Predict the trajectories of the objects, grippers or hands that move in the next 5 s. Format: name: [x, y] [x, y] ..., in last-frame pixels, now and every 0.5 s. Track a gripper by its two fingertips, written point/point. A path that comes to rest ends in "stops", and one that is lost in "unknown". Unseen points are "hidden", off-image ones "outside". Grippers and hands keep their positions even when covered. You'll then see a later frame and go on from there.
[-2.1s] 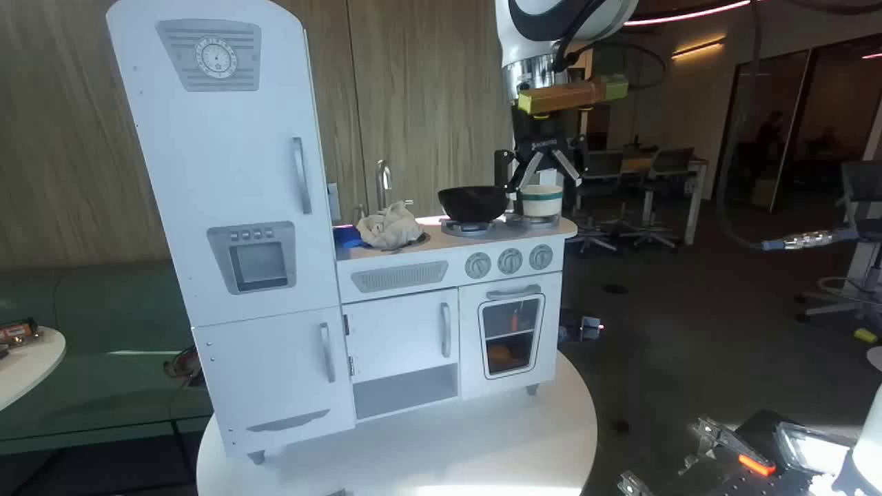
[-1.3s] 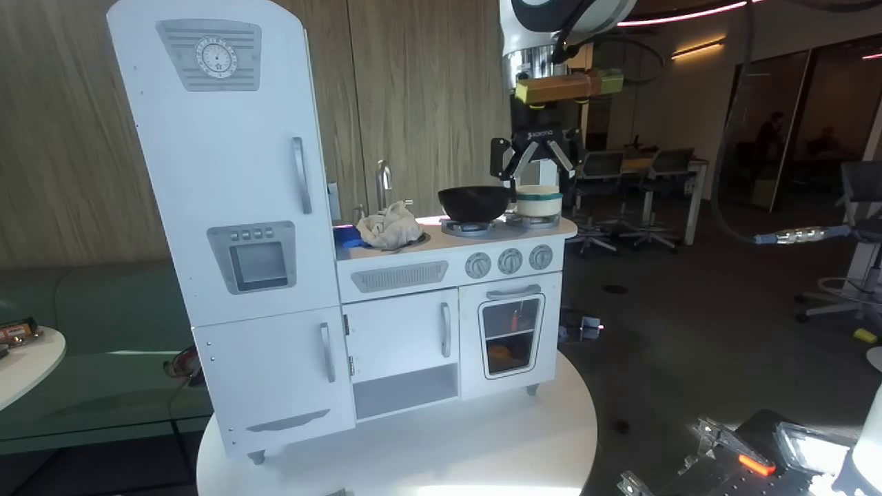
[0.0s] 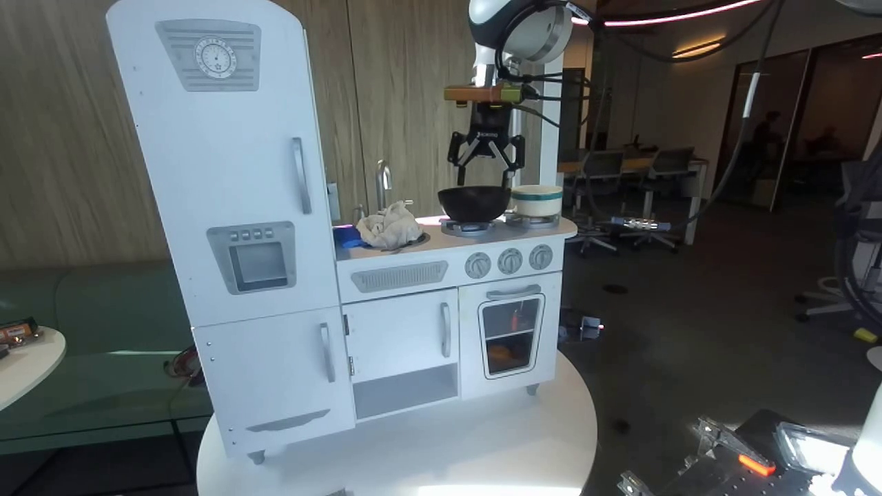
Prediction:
black bowl: [474, 204] [474, 204] [474, 204] [465, 204] [459, 202] [475, 183] [517, 141] [537, 141] [558, 142] [573, 139] [565, 131]
gripper: [504, 190]/[464, 186] [501, 203]/[465, 196] [502, 218]/[474, 210] [490, 209]/[480, 206] [489, 203]/[488, 202] [507, 180]/[505, 179] [552, 129]/[550, 130] [605, 111]/[603, 111] [605, 114]/[603, 115] [595, 112]/[594, 113] [586, 102]/[585, 103]

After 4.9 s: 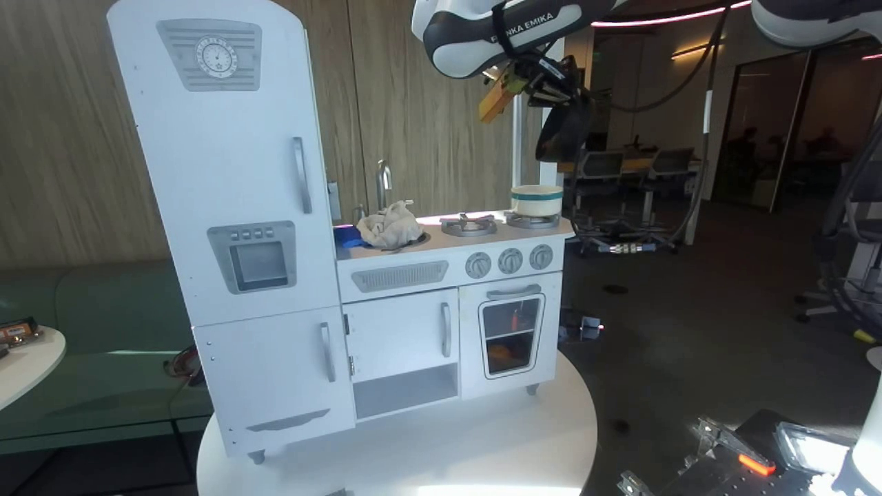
black bowl: [565, 130] [566, 135] [562, 138] [556, 141] [552, 144] [550, 145] [549, 147] [557, 142] [558, 139] [554, 140] [548, 139]
green toy vegetable: hidden hidden hidden hidden [539, 162] [541, 163] [543, 164] [555, 159] [555, 156] [544, 180] hidden
gripper: [587, 101]/[585, 102] [586, 107]/[585, 108] [573, 116]/[572, 117] [569, 111]/[568, 112] [563, 117]/[562, 118] [558, 114]/[557, 115] [561, 114]/[560, 115] [571, 107]/[570, 108] [571, 102]/[570, 103] [564, 101]/[563, 103] [561, 103]/[560, 105]

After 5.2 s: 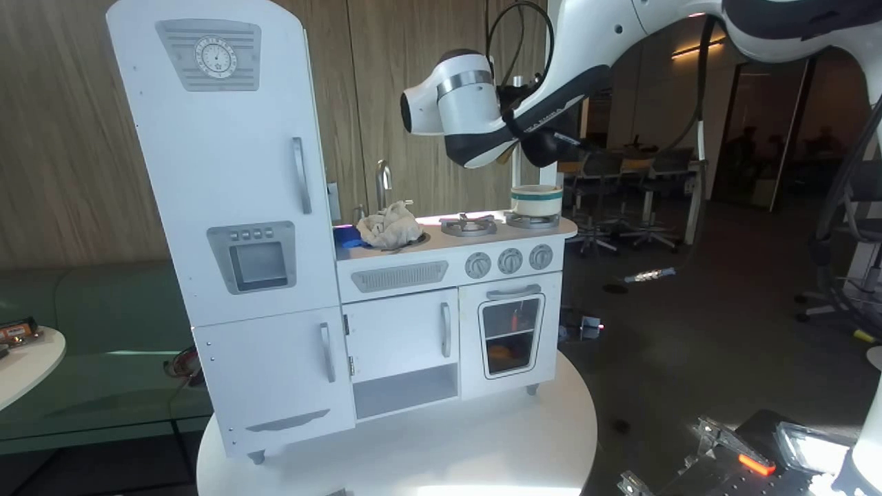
black bowl: [546, 138] [511, 127] [476, 127] [455, 143] [459, 165] [467, 188] [466, 197] [464, 201] stops
gripper: [558, 98]/[557, 100] [535, 91]/[534, 92] [505, 97]/[503, 98] [493, 130]/[491, 131] [496, 156]/[494, 157] [507, 178]/[505, 178] [503, 189]/[501, 189] [505, 189]/[494, 189] [513, 173]/[481, 174] [493, 149]/[451, 151] [494, 144]/[451, 147]

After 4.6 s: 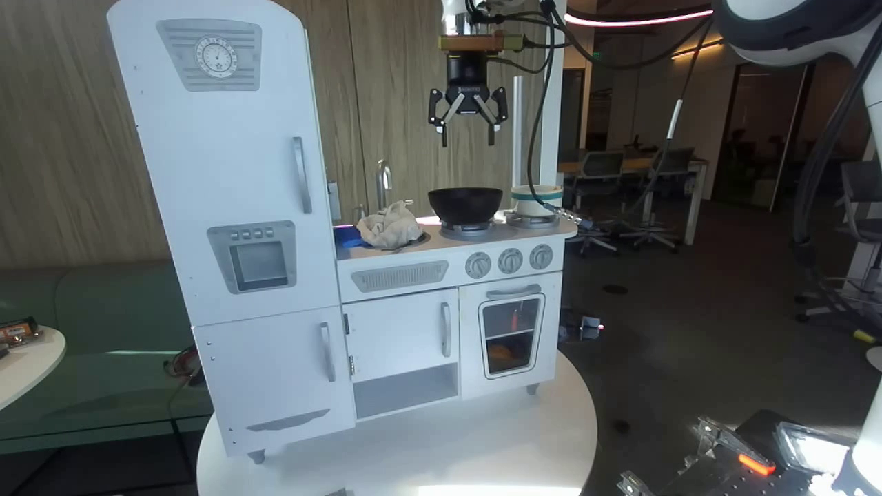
gripper: [492, 146]/[449, 148] [491, 148]/[449, 150] [446, 195]/[402, 188] [431, 218]/[385, 208] [430, 220]/[384, 211] [403, 237]/[358, 228] [428, 244]/[388, 238] [437, 249]/[397, 245] [432, 240]/[393, 236] [424, 242]/[385, 238] [405, 262]/[375, 259]

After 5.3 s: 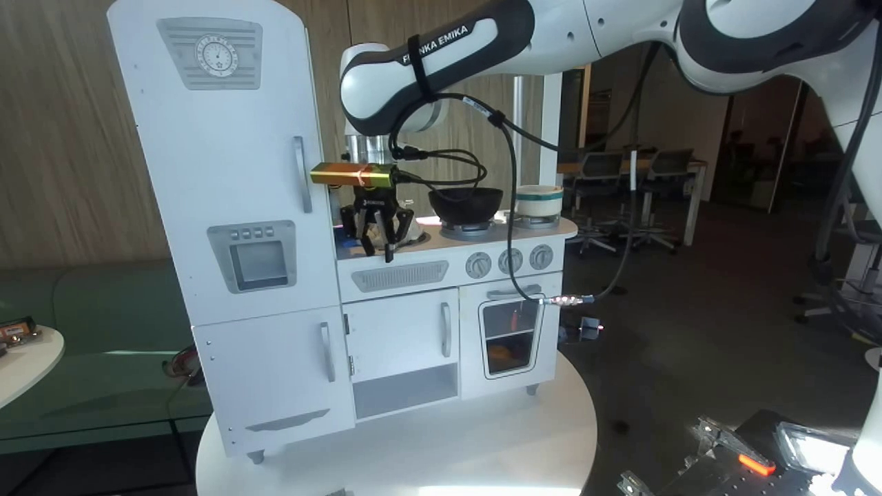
small metal spoon: [411, 242] [411, 242] [411, 242] [411, 242] [411, 242] [411, 242] [411, 242] [409, 242] [397, 236] [379, 212] [369, 164]
gripper: [392, 260]/[373, 258] [387, 255]/[385, 254] [390, 254]/[386, 254] [412, 246]/[384, 246] [429, 234]/[389, 236] [430, 236]/[390, 239] [426, 243]/[392, 246] [409, 244]/[398, 245] [400, 245]/[397, 245] [375, 220]/[372, 220] [362, 164]/[359, 163]

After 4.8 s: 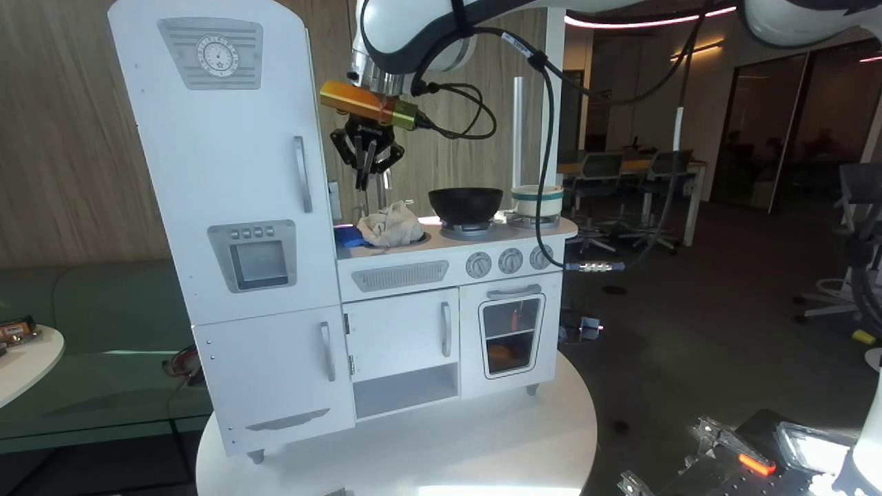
small metal spoon: [369, 183] [370, 137] [372, 110] [433, 138] [444, 168] hidden hidden hidden hidden hidden hidden
gripper: [365, 187]/[362, 187] [363, 143]/[360, 141] [360, 113]/[358, 110] [422, 139]/[421, 136] [432, 169]/[430, 166] [433, 188]/[431, 186] [441, 196]/[427, 175] [448, 199]/[415, 170] [455, 180]/[418, 159] [463, 168]/[428, 150] [466, 179]/[432, 163]

